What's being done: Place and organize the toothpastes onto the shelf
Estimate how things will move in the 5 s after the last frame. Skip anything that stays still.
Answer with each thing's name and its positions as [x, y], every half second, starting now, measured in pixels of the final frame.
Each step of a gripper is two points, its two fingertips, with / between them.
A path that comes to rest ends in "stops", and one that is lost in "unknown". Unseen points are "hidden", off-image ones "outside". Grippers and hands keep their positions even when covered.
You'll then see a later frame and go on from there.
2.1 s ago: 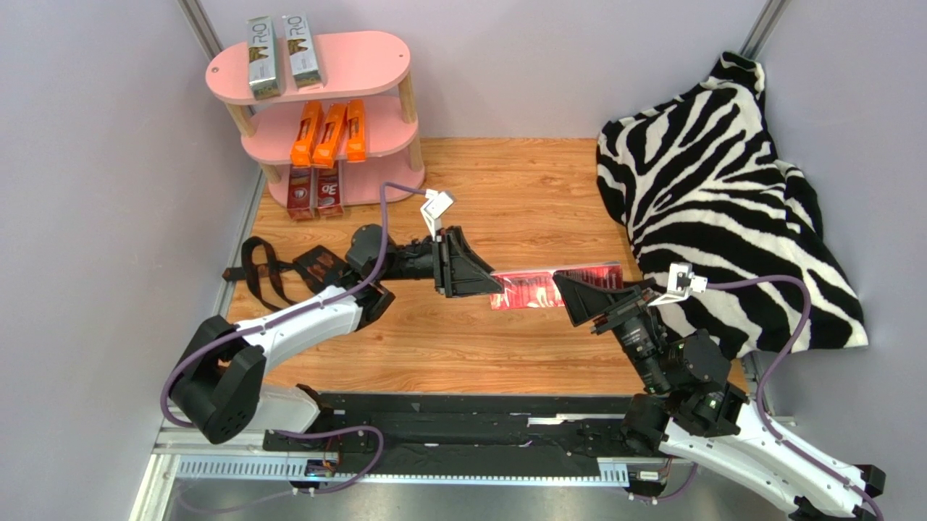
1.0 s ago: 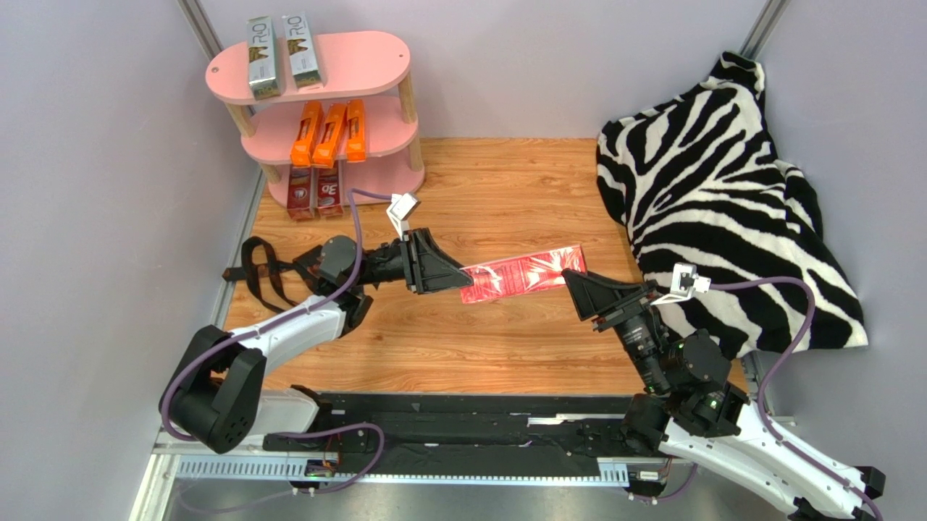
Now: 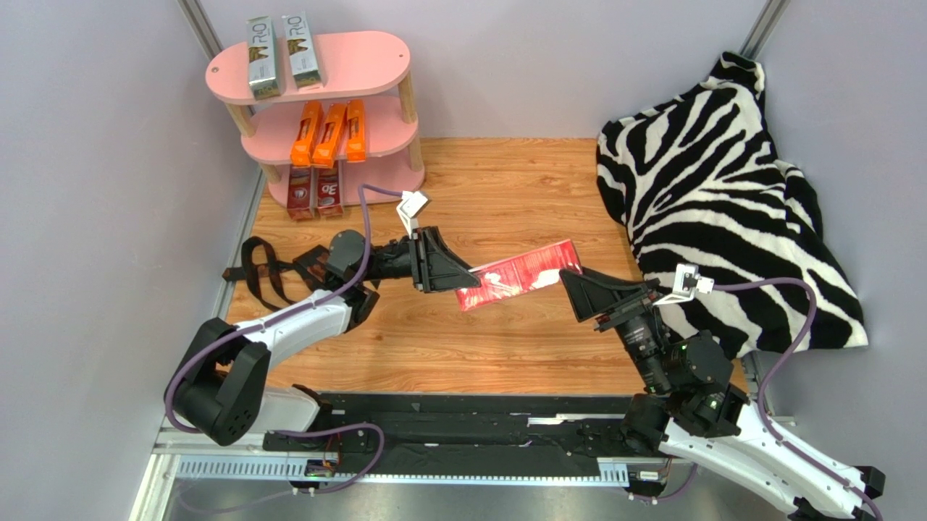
red toothpaste box: [519, 275] [454, 246] [405, 243] [388, 238] [379, 219] [368, 196] [361, 187] [372, 181] [367, 178] [372, 179] [384, 193]
robot's left gripper: [482, 275]/[480, 279] [421, 263]/[423, 260] [383, 265]/[385, 256] [373, 262]/[373, 251] [364, 236]/[365, 227] [353, 223]/[354, 213] [351, 210]/[352, 198] [364, 207]/[365, 195] [360, 201]/[361, 188] [363, 204]/[366, 182] [368, 209]/[373, 187]
robot's right gripper: [562, 271]/[579, 269] [565, 273]/[584, 271] [554, 274]/[576, 273] [558, 276]/[581, 275] [560, 276]/[583, 275] [560, 276]/[583, 276] [559, 277]/[582, 277] [567, 281]/[587, 280] [570, 284]/[589, 283] stops

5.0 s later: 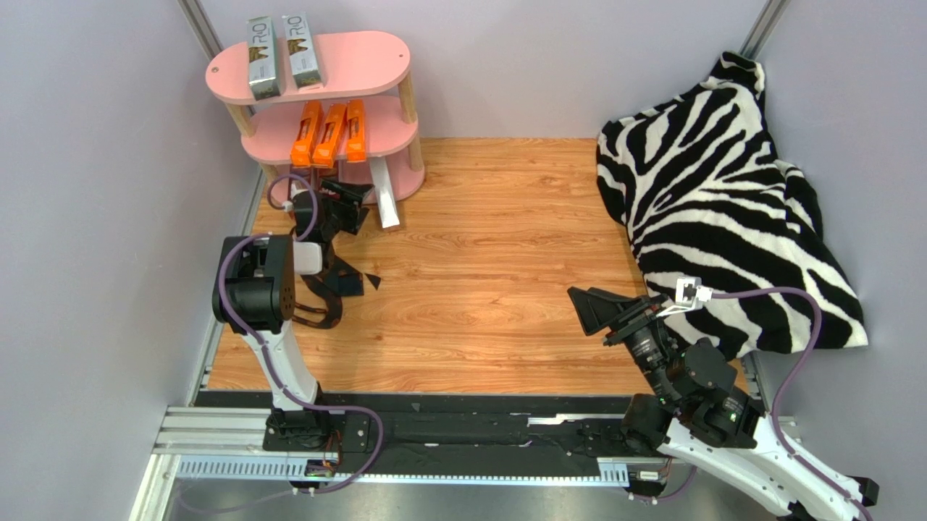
red toothpaste box: [384, 192] [385, 202] [390, 210] [390, 210] [391, 209] [392, 212] [392, 213] [392, 213] [392, 213] [381, 224] [381, 228]
robot's left gripper: [368, 207]/[372, 185] [376, 230]/[384, 211] [388, 233]/[401, 218] [393, 229]/[400, 221] [394, 226]/[399, 221] [386, 238]/[407, 224] [400, 220]/[426, 209] [401, 220]/[428, 208] [400, 223]/[426, 212] [390, 253]/[417, 242] [388, 270]/[415, 259]
robot's right gripper: [571, 290]/[590, 290] [568, 292]/[586, 292] [569, 293]/[587, 294] [568, 295]/[586, 295] [566, 295]/[584, 296] [528, 300]/[551, 299] [534, 297]/[555, 295] [544, 297]/[564, 295] stops

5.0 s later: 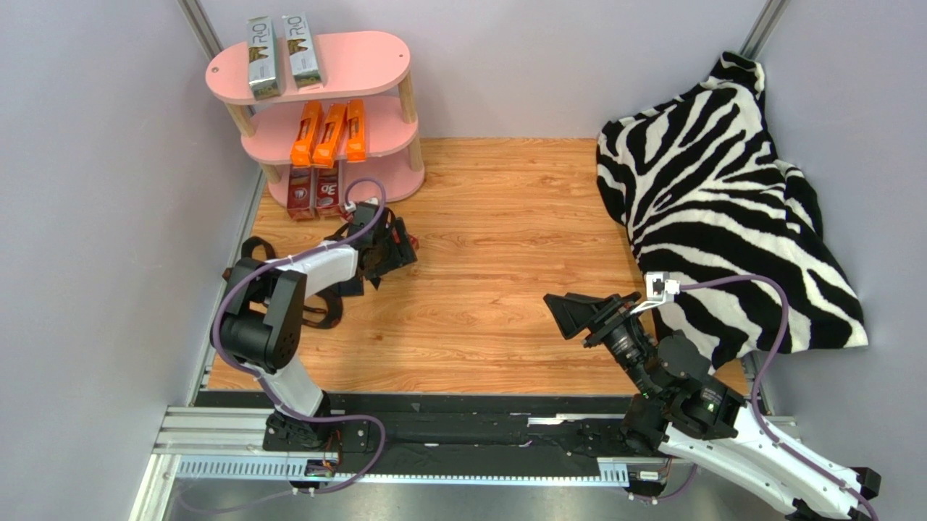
red toothpaste box: [381, 229] [381, 230] [379, 231] [377, 229] [379, 229] [384, 230] [395, 242] [403, 246] [424, 258] [430, 261] [434, 286]
robot's left gripper: [388, 270]/[415, 259] [387, 260]/[420, 249] [343, 227]/[373, 211] [332, 229]/[352, 211] [341, 231]/[358, 216] [344, 238]/[361, 224] [345, 243]/[362, 232] [347, 245]/[363, 234] [346, 248]/[364, 238] [359, 250]/[373, 237] [390, 264]/[402, 255]
robot's right gripper: [546, 297]/[566, 295] [507, 301]/[536, 296] [434, 283]/[470, 264] [380, 243]/[411, 222] [386, 241]/[415, 224] [390, 239]/[409, 229] [401, 255]/[421, 246] [410, 275]/[432, 264] [443, 292]/[463, 282] [454, 305]/[474, 290] [469, 330]/[486, 308]

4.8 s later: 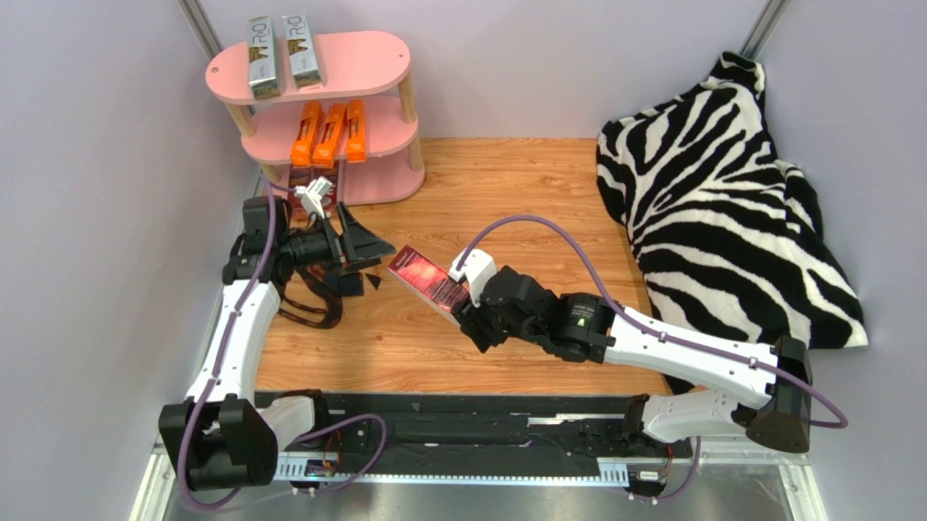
red toothpaste box: [432, 285] [437, 287] [438, 294] [441, 293] [443, 287] [431, 263] [418, 247] [416, 244] [412, 242] [410, 236] [411, 227]
robot's left gripper: [381, 260]/[395, 249] [403, 274]/[415, 268] [412, 276]/[419, 273] [420, 282]/[423, 280] [423, 276]/[427, 274] [396, 258]/[400, 253] [380, 246]/[383, 241] [379, 243]/[381, 239] [380, 253]/[382, 249] [376, 257]/[377, 253] [374, 236]/[374, 234]
robot's right gripper: [464, 327]/[482, 306] [473, 330]/[490, 308] [477, 339]/[492, 315] [479, 333]/[494, 309] [484, 323]/[516, 288] [477, 291]/[515, 275] [438, 275]/[457, 273] [437, 263]/[450, 268] [435, 249]/[448, 256] [433, 239]/[442, 247] [438, 234]/[447, 241]

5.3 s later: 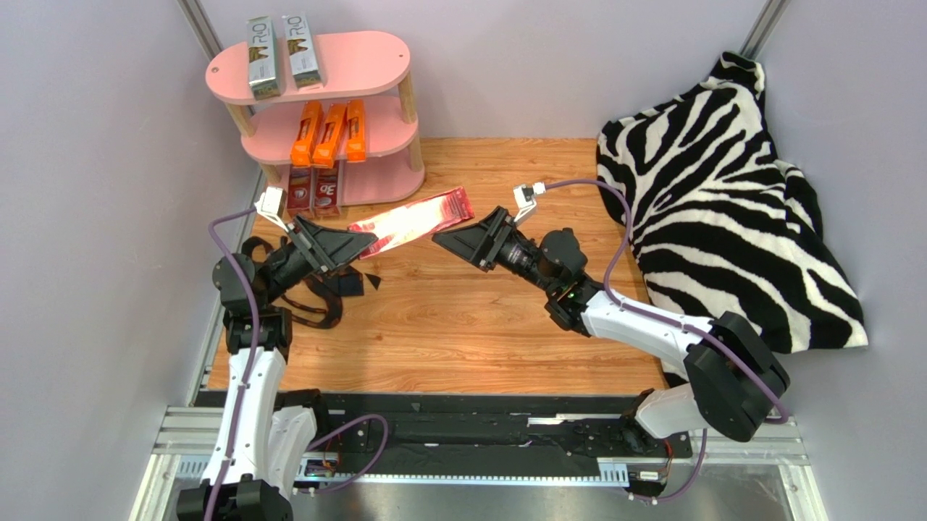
red toothpaste box: [413, 223] [415, 227] [417, 233] [416, 237] [416, 237] [421, 231] [396, 230] [368, 228] [363, 213] [362, 202] [362, 192]
robot's left gripper: [376, 236]/[375, 234] [378, 234]/[377, 231] [384, 248]/[384, 246] [388, 259]/[388, 256] [389, 262]/[390, 260] [393, 257]/[393, 253] [377, 252]/[379, 243] [360, 258]/[363, 247] [354, 231]/[357, 220] [357, 225]/[358, 214] [363, 209]/[362, 198]
robot's right gripper: [435, 232]/[443, 238] [437, 232]/[445, 236] [431, 219]/[434, 223] [429, 216]/[429, 218] [426, 214]/[429, 215] [450, 219]/[471, 221] [482, 230]/[511, 229] [494, 244]/[523, 244] [492, 246]/[521, 244] stops

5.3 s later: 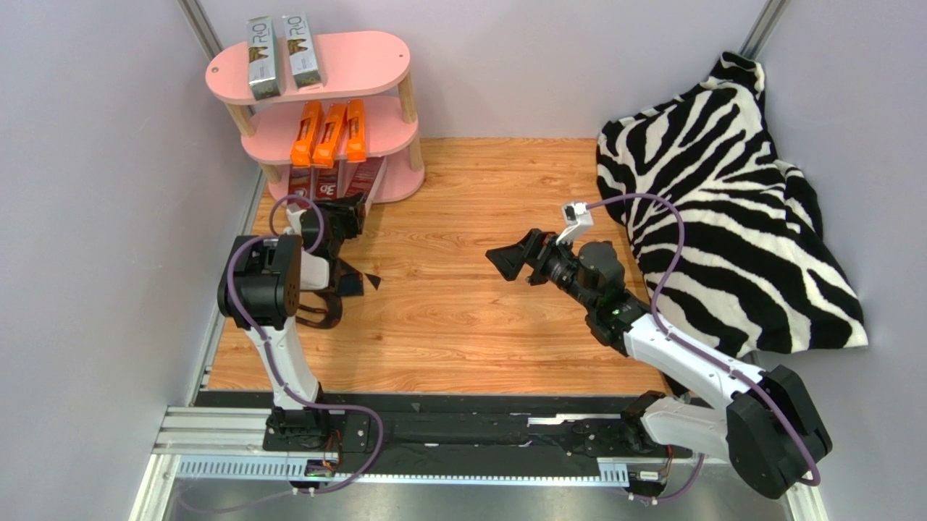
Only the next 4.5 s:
red toothpaste box: [362, 187] [366, 177] [373, 172] [378, 169] [381, 169] stops
robot's left gripper: [363, 204]/[362, 192] [370, 193]/[369, 182] [375, 185]/[374, 173] [382, 191]/[382, 168] [385, 205]/[389, 177] [387, 205]/[395, 178] [396, 205]/[407, 179] [393, 223]/[406, 198] [375, 231]/[390, 211] [320, 250]/[334, 228]

